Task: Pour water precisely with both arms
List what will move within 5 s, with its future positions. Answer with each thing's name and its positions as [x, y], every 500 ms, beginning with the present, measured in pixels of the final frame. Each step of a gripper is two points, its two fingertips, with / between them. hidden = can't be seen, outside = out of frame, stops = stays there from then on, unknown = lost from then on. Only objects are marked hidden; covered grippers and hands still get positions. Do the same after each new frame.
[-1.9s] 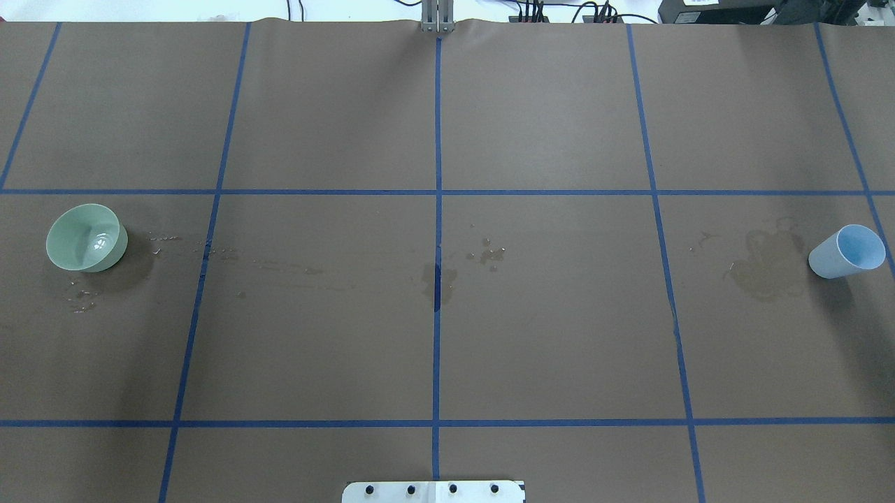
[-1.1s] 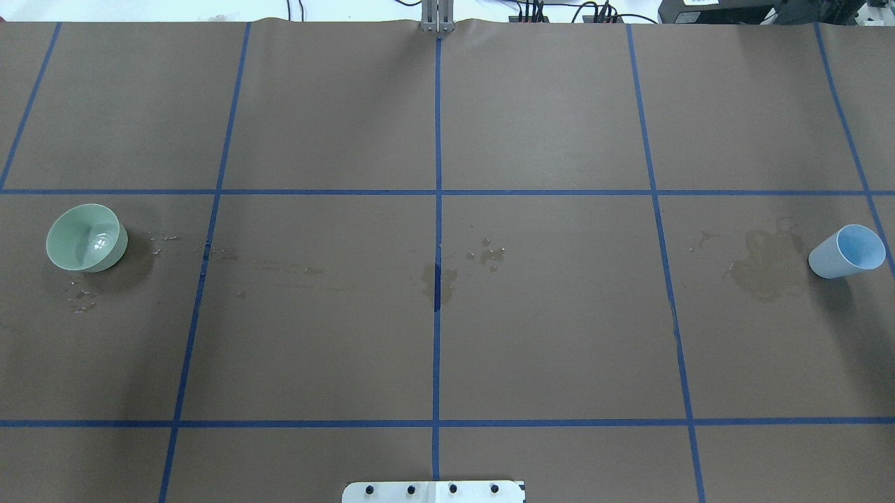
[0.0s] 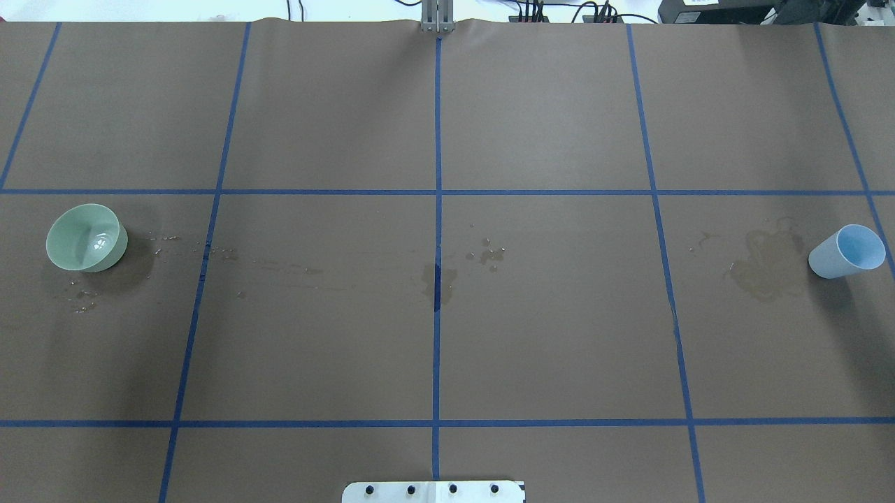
pale green bowl: [87, 238] [87, 238] [87, 238] [90, 237] [96, 235] [88, 218] [141, 141] [317, 138] [408, 174] [429, 201] [433, 214]
robot's left gripper: outside outside/[33, 216] [29, 232]/[76, 226] [47, 235]/[87, 231] [59, 240]/[83, 237] [61, 230]/[62, 230] [101, 155]/[103, 154] [281, 153]/[283, 152] [382, 192]/[384, 192] [401, 221]/[402, 220] [400, 231]/[411, 225]

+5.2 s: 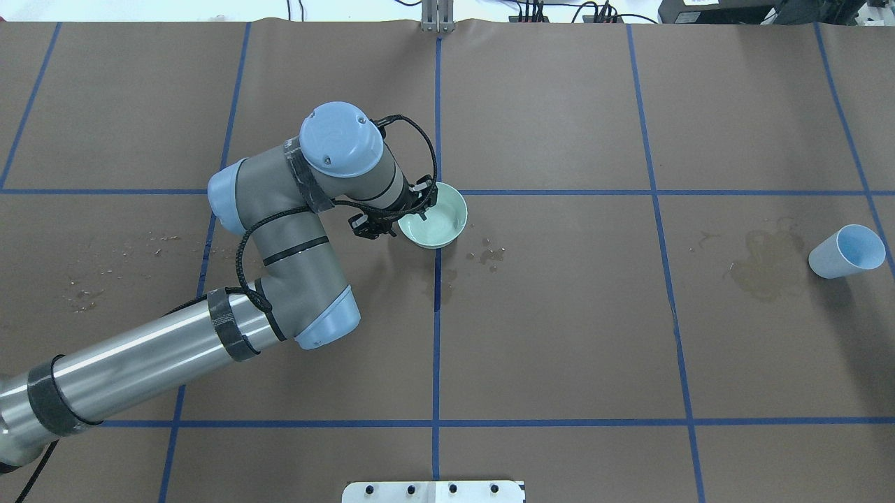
robot's left gripper: [394, 228]/[419, 214] [377, 201]/[423, 173] stops
robot's right gripper: outside outside outside outside [880, 262]/outside [853, 276]/outside [838, 271]/outside [830, 267]/[890, 273] [821, 264]/[880, 269] [812, 263]/[870, 267] [815, 262]/[874, 266]

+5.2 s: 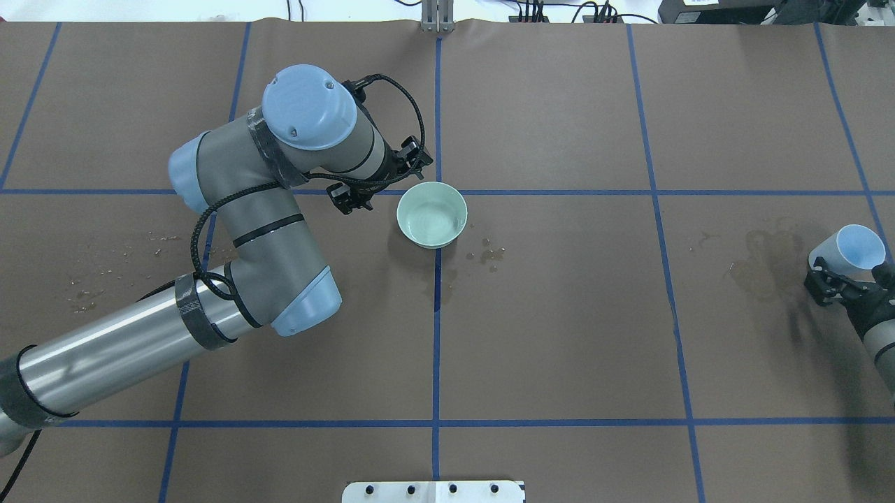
light blue cup: [847, 251] [848, 251] [849, 246] [852, 232] [857, 196] [782, 173] [699, 152] [617, 131] [560, 170] [511, 203] [478, 235]
robot's left gripper: [370, 202]/[416, 175] [370, 202]/[416, 175] [371, 202]/[417, 175] [372, 202]/[419, 174] [374, 200]/[421, 172] [338, 186]/[391, 166] [279, 185]/[334, 171] [243, 179]/[299, 169] [175, 179]/[233, 181] [122, 176]/[180, 185] [112, 177]/[171, 186]
robot's right gripper: [818, 261]/[878, 265] [815, 250]/[874, 255] [817, 242]/[875, 247] [825, 230]/[870, 233] [830, 201]/[877, 199] [759, 161]/[800, 156] [645, 134]/[680, 123] [589, 132]/[622, 119] [536, 177]/[569, 158] [484, 215]/[515, 190] [458, 245]/[488, 217]

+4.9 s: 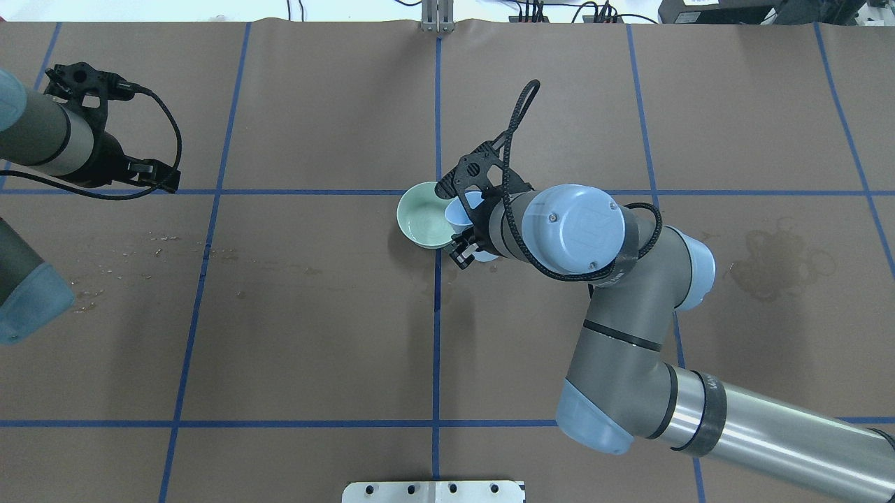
light blue cup: [474, 226] [487, 259] [476, 252] [463, 239] [456, 229] hidden [454, 219] [452, 223] [451, 227] hidden hidden
robot's right gripper: [457, 237]/[488, 210] [473, 272]/[501, 244] [459, 263]/[487, 236] [450, 248]/[477, 222] [445, 243]/[472, 216] [438, 236]/[465, 207] [439, 231]/[465, 202] [441, 236]/[466, 207] [436, 240]/[460, 209] [437, 244]/[460, 212] [437, 228]/[465, 197]

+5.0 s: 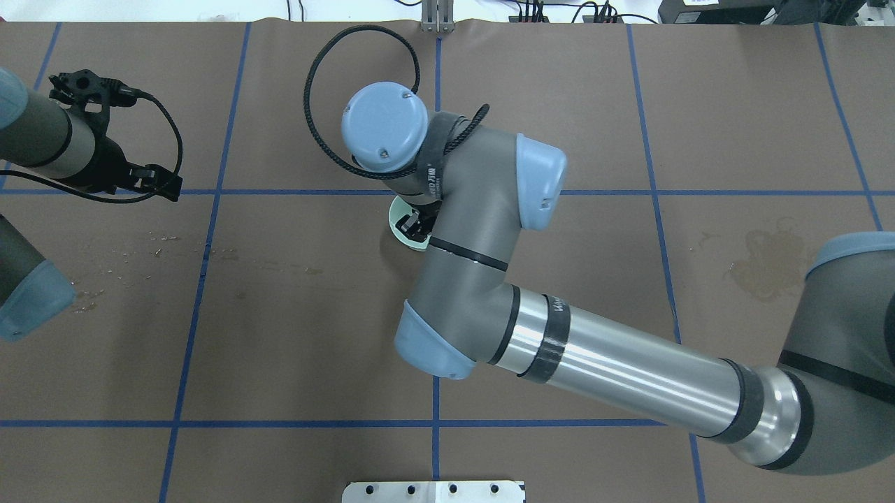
light blue cup: hidden hidden [632, 123] [734, 148] [765, 202] [780, 244] [778, 269] [776, 277] [773, 284] stops
robot's right gripper: [437, 225]/[466, 195] [445, 163]/[484, 144] [592, 124]/[640, 118] [709, 141]/[757, 150] [745, 205]/[790, 218] [761, 243]/[805, 255] [757, 259]/[799, 271] [754, 264]/[796, 275] [746, 266]/[803, 281] [745, 269]/[802, 284] [751, 272]/[810, 286]

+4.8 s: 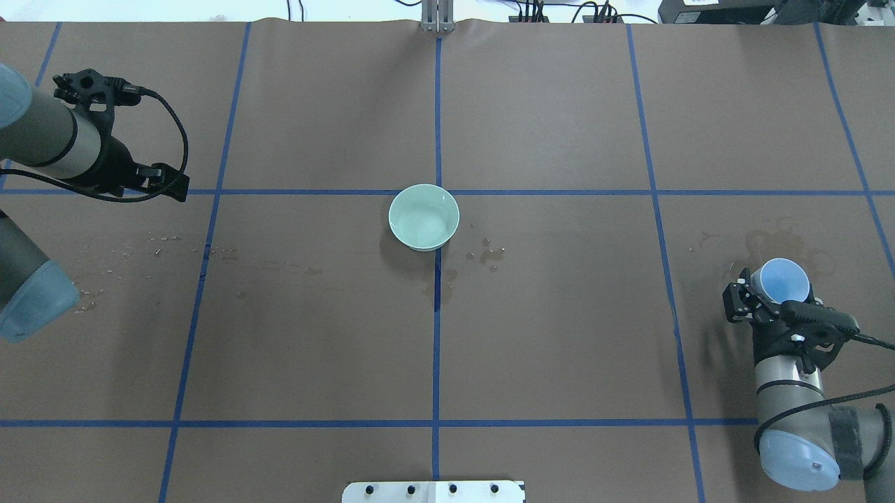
pale green bowl: [424, 217] [424, 217] [424, 217] [424, 217] [424, 217] [424, 217] [424, 217] [429, 215] [437, 213] [442, 192] [366, 173]
robot's left gripper: [124, 190]/[182, 195] [124, 191]/[182, 196] [124, 194]/[182, 199] [146, 186]/[203, 189] [232, 178]/[288, 168] [326, 185]/[379, 171] [377, 216]/[426, 205] [387, 232]/[428, 224] [401, 222]/[411, 220] [408, 201]/[409, 200] [334, 179]/[335, 179]
robot's right gripper: [746, 271]/[803, 285] [756, 271]/[815, 285] [751, 263]/[811, 278] [757, 227]/[826, 240] [773, 169]/[849, 172] [813, 115]/[889, 108] [884, 113]/outside outside outside outside outside

